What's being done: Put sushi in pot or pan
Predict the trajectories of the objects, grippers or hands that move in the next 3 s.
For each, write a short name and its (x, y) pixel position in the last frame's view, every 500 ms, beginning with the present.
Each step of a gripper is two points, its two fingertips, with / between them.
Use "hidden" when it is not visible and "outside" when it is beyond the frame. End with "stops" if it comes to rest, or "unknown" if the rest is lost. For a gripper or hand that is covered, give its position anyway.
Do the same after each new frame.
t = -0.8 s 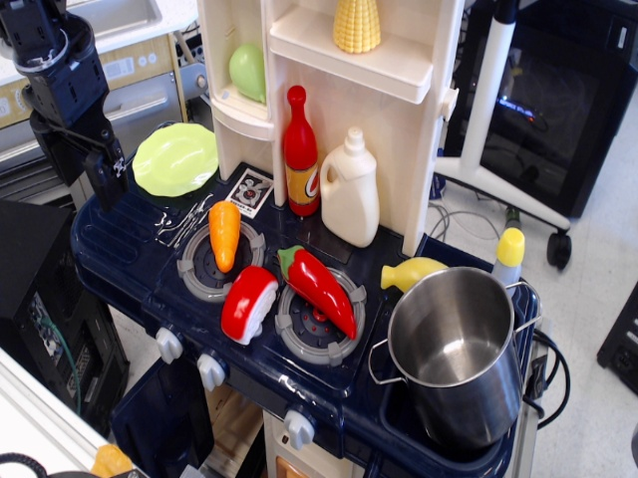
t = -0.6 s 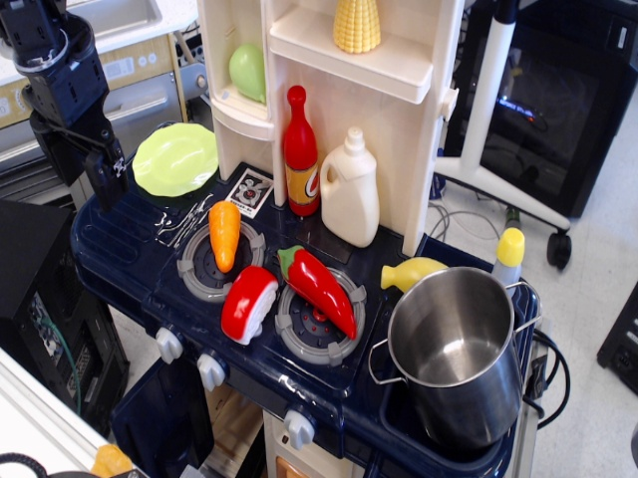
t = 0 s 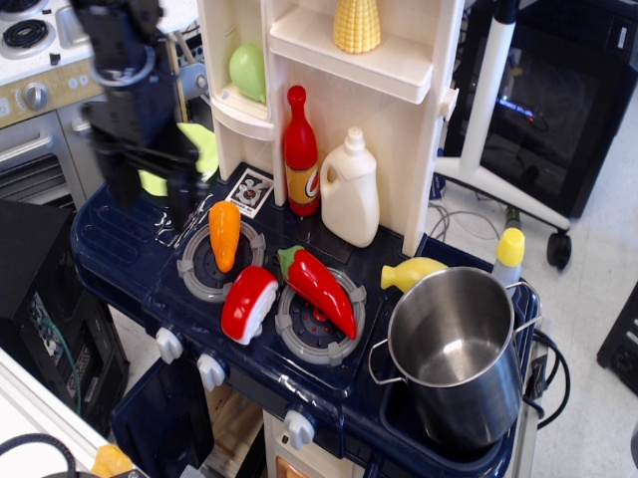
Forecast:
red and white sushi: (249, 305) (249, 305) (248, 304) (248, 304) (285, 272) (381, 277) (439, 281)
red chili pepper: (318, 289) (318, 289) (318, 289) (318, 289) (335, 283) stops
black robot gripper: (127, 205)/(180, 229) (190, 245)/(245, 274) (201, 288)/(254, 312) (215, 313)/(264, 336) (256, 290)/(307, 300) (354, 304)/(404, 297) (413, 313)/(463, 296)

